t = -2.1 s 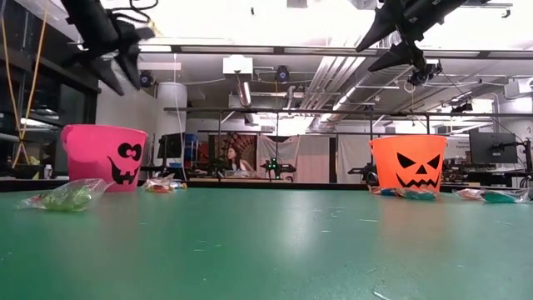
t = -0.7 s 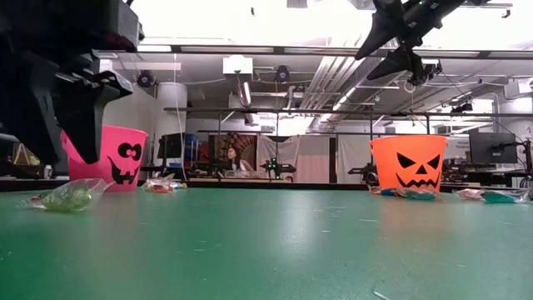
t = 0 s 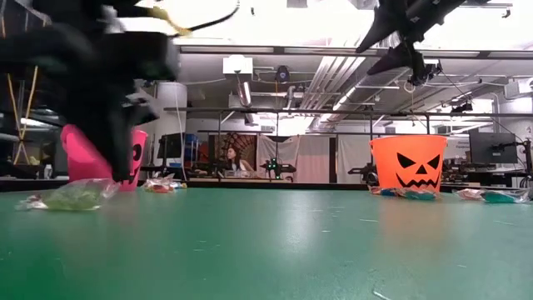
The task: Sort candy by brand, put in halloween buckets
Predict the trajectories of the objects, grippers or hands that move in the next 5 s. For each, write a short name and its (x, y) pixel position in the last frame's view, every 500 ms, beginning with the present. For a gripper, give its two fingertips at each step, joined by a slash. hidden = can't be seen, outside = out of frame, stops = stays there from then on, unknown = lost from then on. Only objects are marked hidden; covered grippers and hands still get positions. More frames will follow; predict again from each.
green candy in clear wrapper: (72, 196) (72, 196) (72, 196) (72, 196) (72, 196) (72, 196) (72, 196) (73, 196) (78, 197) (86, 187) (94, 172)
robot's left gripper: (139, 173)/(137, 173) (221, 120)/(221, 120) (90, 78)/(86, 69) (120, 73)/(118, 68) (139, 61)/(137, 56) (152, 58)/(151, 53) (123, 135)/(116, 122) (105, 207)/(82, 204) (195, 145)/(194, 145) (91, 156)/(55, 146) (112, 180)/(45, 183)
robot's right gripper: (357, 52)/(368, 73) (366, 24)/(373, 49) (426, 65)/(431, 85) outside outside outside (507, 32)/(507, 32) (501, 33)/(501, 33) (484, 9)/(484, 9) (473, 2)/(473, 2) (468, 2)/(468, 2)

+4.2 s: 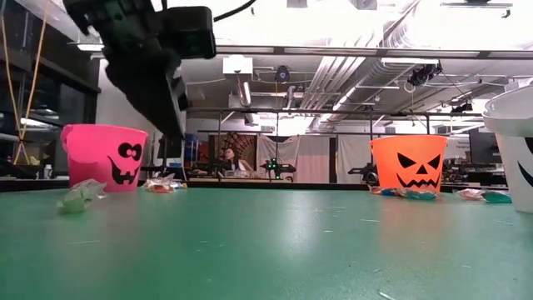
green candy in clear wrapper: (81, 197) (89, 181) (97, 166) (137, 142) (304, 84) (470, 27) (513, 34) (522, 47) (520, 45) (509, 49) (511, 47)
robot's left gripper: (177, 143)/(176, 141) (122, 155)/(67, 154) (108, 206)/(54, 213) (192, 99)/(192, 99) outside outside outside outside outside (528, 22)/outside (530, 22)/outside
robot's right gripper: outside (472, 2)/(472, 2) (466, 2)/(466, 2) outside outside outside outside outside outside outside (509, 2)/(509, 2)

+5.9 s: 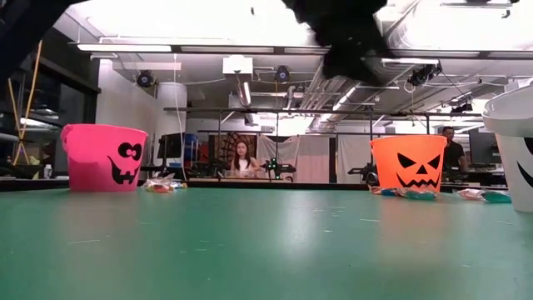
pink wrapped candy: hidden hidden hidden hidden (57, 108) (271, 57) (420, 30) hidden hidden hidden hidden
robot's left gripper: (373, 94)/(384, 70) (82, 108)/(43, 67) outside outside (28, 121)/(28, 121) (290, 44)/(290, 44) outside outside (371, 85)/(385, 71) (224, 138)/(232, 137) (172, 171)/(176, 172)
robot's right gripper: (515, 1)/(515, 1) (490, 2)/(490, 2) (488, 2)/(488, 2) (489, 2)/(489, 2) (489, 2)/(489, 2) outside outside outside outside outside outside

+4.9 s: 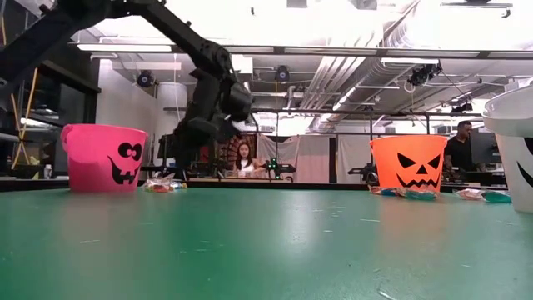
pale green wrapped candy: (157, 183) (157, 183) (159, 182) (183, 158) (186, 158) (207, 180) (212, 186) (212, 186) (214, 186) (215, 186) (226, 175)
teal wrapped candy: (170, 184) (170, 184) (174, 182) (196, 156) (198, 157) (198, 181) (197, 187) stops
robot's left gripper: (176, 169)/(182, 170) (156, 181)/(158, 183) (164, 183)/(164, 183) (192, 155)/(192, 155) (196, 155)/(196, 155) (196, 155)/(199, 155) (212, 167)/(215, 166) (211, 174)/(215, 175) (214, 174)/(219, 174) (212, 180)/(217, 181) (213, 182)/(213, 182)

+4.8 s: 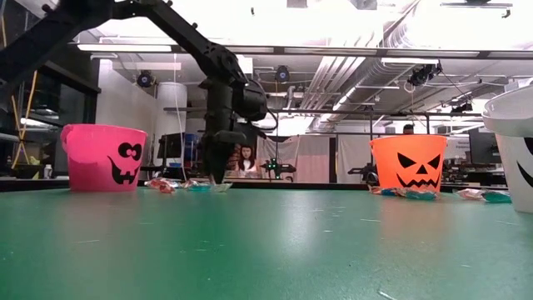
pale green wrapped candy: (218, 186) (238, 159) (386, 69) hidden hidden hidden hidden hidden hidden hidden hidden
teal wrapped candy: (197, 187) (199, 186) (199, 186) (199, 186) (199, 186) (199, 186) (199, 186) (199, 186) (200, 186) (214, 165) (278, 111)
robot's left gripper: (213, 183)/(218, 183) (239, 154)/(239, 154) (381, 69)/(381, 69) (484, 26)/(484, 26) outside (508, 66)/outside (296, 147)/(303, 143) (198, 166)/(205, 166) (189, 183)/(195, 185) (190, 184)/(191, 184) (264, 113)/(264, 113)

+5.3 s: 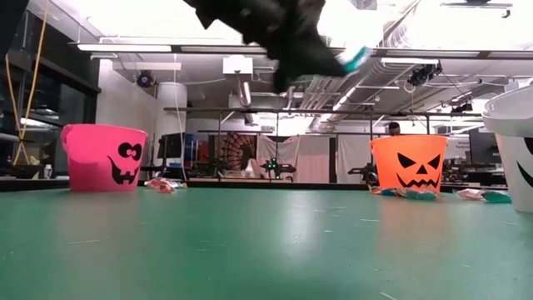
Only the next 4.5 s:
teal wrapped candy: (355, 61) (510, 34) (523, 54) hidden hidden hidden hidden hidden hidden hidden
robot's left gripper: (353, 74)/(353, 74) (527, 42)/(527, 42) (506, 65)/(527, 46) (405, 128)/(418, 99) (312, 75)/(320, 50) (249, 60)/(257, 40) (248, 61)/(256, 40) (247, 62)/(256, 41) (246, 65)/(254, 45) (245, 66)/(254, 47)
robot's right gripper: outside outside outside outside outside outside outside outside (439, 43)/(438, 43) outside

